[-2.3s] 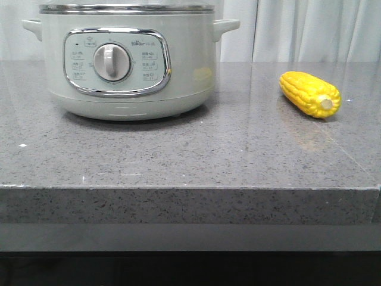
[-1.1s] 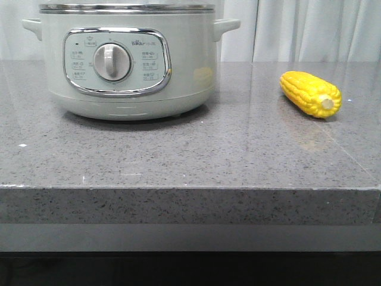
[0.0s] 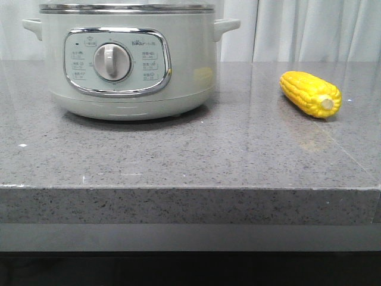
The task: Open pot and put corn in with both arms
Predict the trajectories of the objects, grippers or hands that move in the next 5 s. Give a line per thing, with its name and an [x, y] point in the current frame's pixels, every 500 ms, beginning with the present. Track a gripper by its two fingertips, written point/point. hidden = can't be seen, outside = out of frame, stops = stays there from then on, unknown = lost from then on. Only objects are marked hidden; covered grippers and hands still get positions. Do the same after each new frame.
robot's right gripper: outside outside outside outside outside outside outside outside outside [349, 16]/outside [303, 66]/[345, 67]

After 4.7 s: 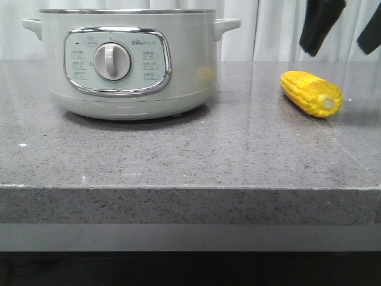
yellow corn cob: [310, 94] [311, 94] [312, 94] [314, 83] hidden hidden [149, 1] [132, 10] hidden hidden hidden
robot's right gripper: [326, 35]/[373, 37] [298, 82]/[339, 82] [301, 91]/[340, 92] [311, 87]/[339, 87] outside outside outside/[173, 0] [147, 20]/[172, 22] [140, 10]/[173, 13] outside outside

